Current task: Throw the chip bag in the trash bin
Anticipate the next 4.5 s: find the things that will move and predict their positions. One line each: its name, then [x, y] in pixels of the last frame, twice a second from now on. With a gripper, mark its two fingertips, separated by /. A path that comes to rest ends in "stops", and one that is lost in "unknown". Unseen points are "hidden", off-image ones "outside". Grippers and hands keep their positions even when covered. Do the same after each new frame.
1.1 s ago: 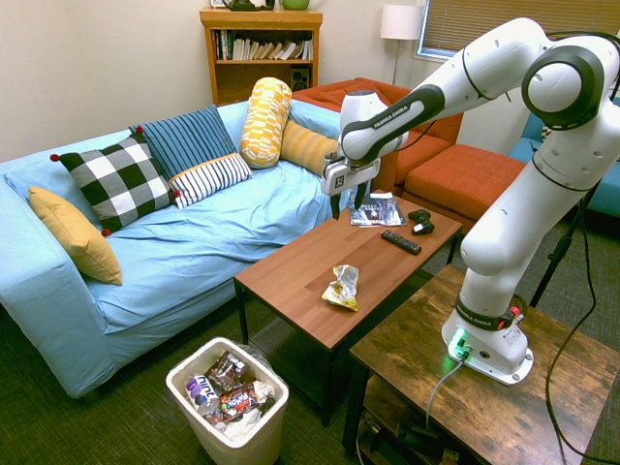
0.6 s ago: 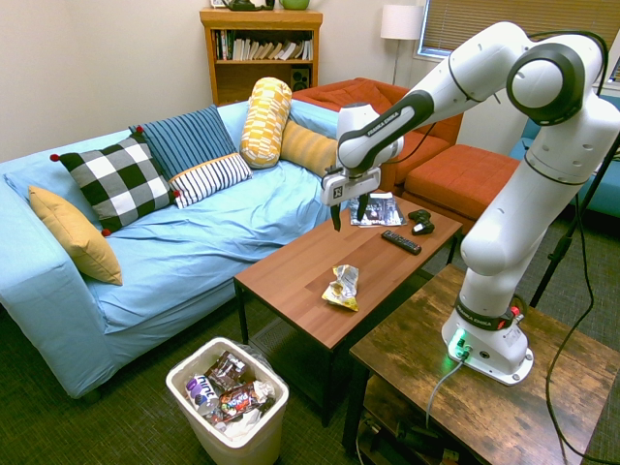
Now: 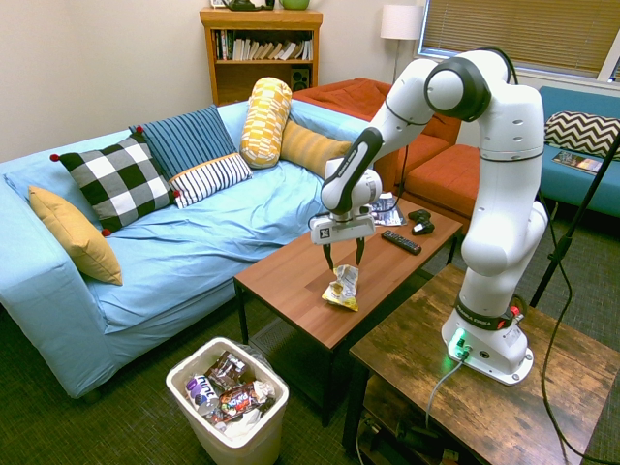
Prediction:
crumpled yellow chip bag: [342, 289] [343, 288] [345, 286] [347, 283] [346, 277] [320, 264] [271, 292] [254, 319] [250, 342] [246, 365]
robot gripper: [332, 271]/[357, 265] [332, 287]/[355, 280] [334, 286]/[353, 280] [338, 284]/[348, 279] [338, 275]/[343, 273] [314, 263]/[318, 260] [264, 293]/[267, 289] [242, 318]/[249, 311] [233, 339]/[243, 328] [224, 360]/[238, 344]

